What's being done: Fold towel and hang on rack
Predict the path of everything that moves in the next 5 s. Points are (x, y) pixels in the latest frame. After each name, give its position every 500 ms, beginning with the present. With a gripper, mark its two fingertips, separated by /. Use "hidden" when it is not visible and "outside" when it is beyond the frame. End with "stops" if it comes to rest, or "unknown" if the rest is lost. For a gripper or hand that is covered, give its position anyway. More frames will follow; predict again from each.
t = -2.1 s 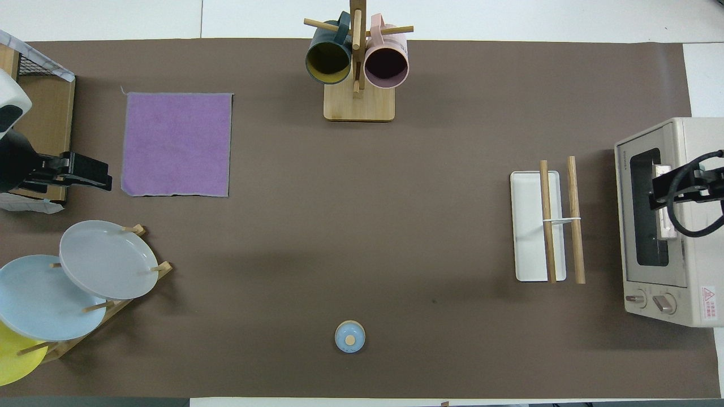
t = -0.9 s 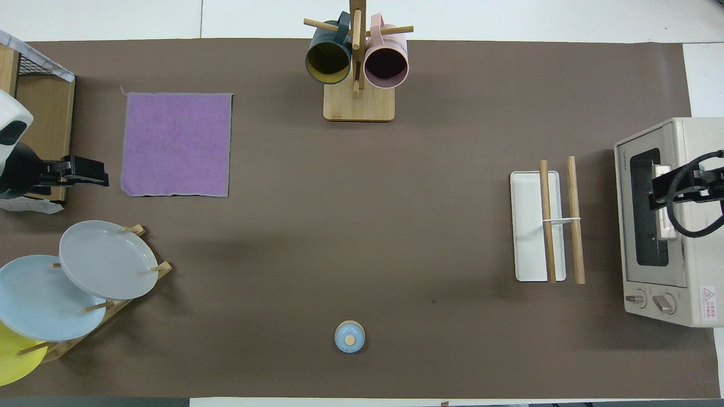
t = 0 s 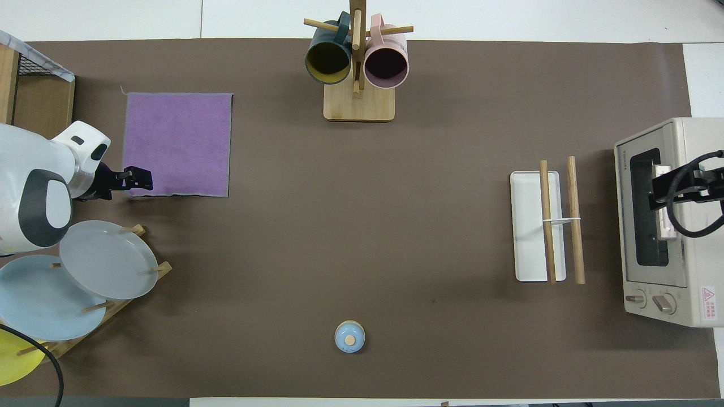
purple and grey towel: (178, 145) (178, 145) (178, 145) (178, 145) (179, 144) (188, 143) (203, 147) stops
robot's left gripper: (147, 184)/(109, 194) (134, 189)/(103, 199) (134, 191)/(116, 198) (127, 194)/(127, 194) (130, 181)/(129, 181) (158, 170)/(157, 170) (203, 194)/(203, 194) (213, 199)/(182, 189) (189, 173)/(149, 171) (197, 173)/(163, 174) (198, 173)/(172, 173)

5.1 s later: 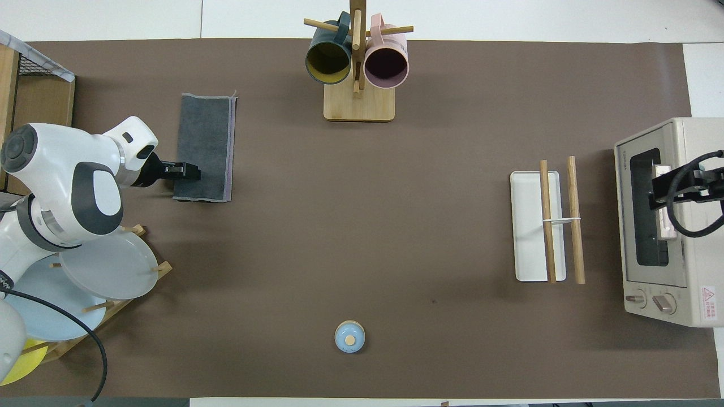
purple and grey towel: (206, 147) (206, 147) (205, 147) (205, 146) (225, 155) (294, 188) (343, 201) (385, 208) (403, 211) (406, 211) (410, 211)
robot's left gripper: (197, 173)/(174, 173) (193, 174)/(180, 174) (188, 172)/(187, 172) (191, 151)/(190, 151) (230, 150)/(229, 152) (301, 179)/(301, 181) (348, 197)/(348, 199) (392, 207)/(393, 209) (406, 213)/(407, 216) stops
robot's right gripper: (723, 206)/(656, 202) (723, 206)/(656, 202) (723, 206)/(656, 202) (723, 206)/(656, 202) (723, 206)/(656, 202) (723, 205)/(656, 201) (671, 180)/(612, 182) (568, 206)/(530, 172) (492, 211)/(479, 149) (452, 225)/(441, 164) (432, 210)/(425, 167)

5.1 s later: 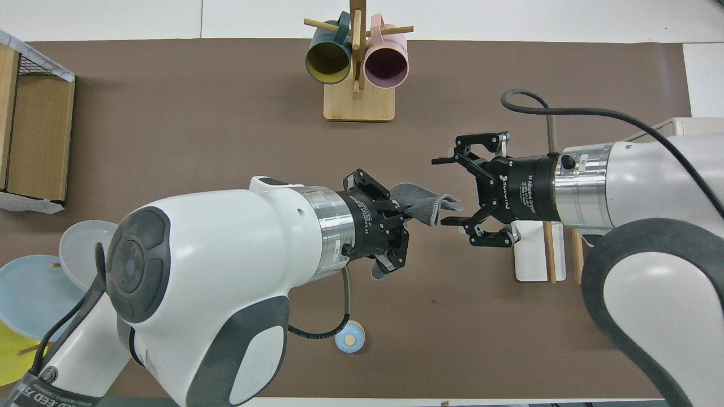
purple and grey towel: (411, 211) (408, 208) (418, 204) (439, 234) (492, 239) (533, 246) (560, 241) (580, 233) (583, 231) (566, 234) (557, 235)
robot's left gripper: (406, 210)/(407, 212) (406, 210)/(407, 212) (403, 202)/(416, 231) (368, 179)/(389, 237) (273, 143)/(279, 200) (202, 131)/(192, 184) (173, 145)/(144, 188) (135, 159)/(84, 184) (102, 183)/(39, 185) (109, 192)/(49, 192) (108, 186)/(47, 187)
robot's right gripper: (422, 205)/(417, 174) (416, 190)/(416, 189) (416, 193)/(416, 192) (444, 218)/(443, 217) (496, 230)/(495, 229) (547, 234)/(546, 234) (590, 227)/(589, 227) (623, 216)/(622, 216) (630, 216)/(629, 216) (637, 216)/(628, 218) (659, 212)/(615, 221)

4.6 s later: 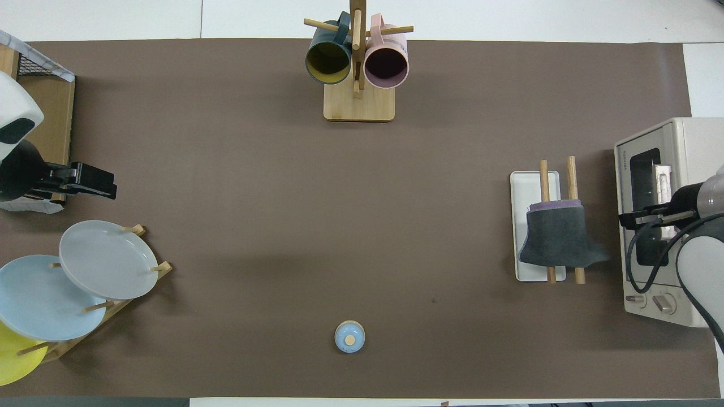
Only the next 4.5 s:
robot's right gripper: (642, 215)/(623, 219) (662, 208)/(615, 219) (719, 197)/(659, 205) outside/(669, 204) (710, 206)/(645, 211) outside/(663, 206) outside/(668, 205) stops

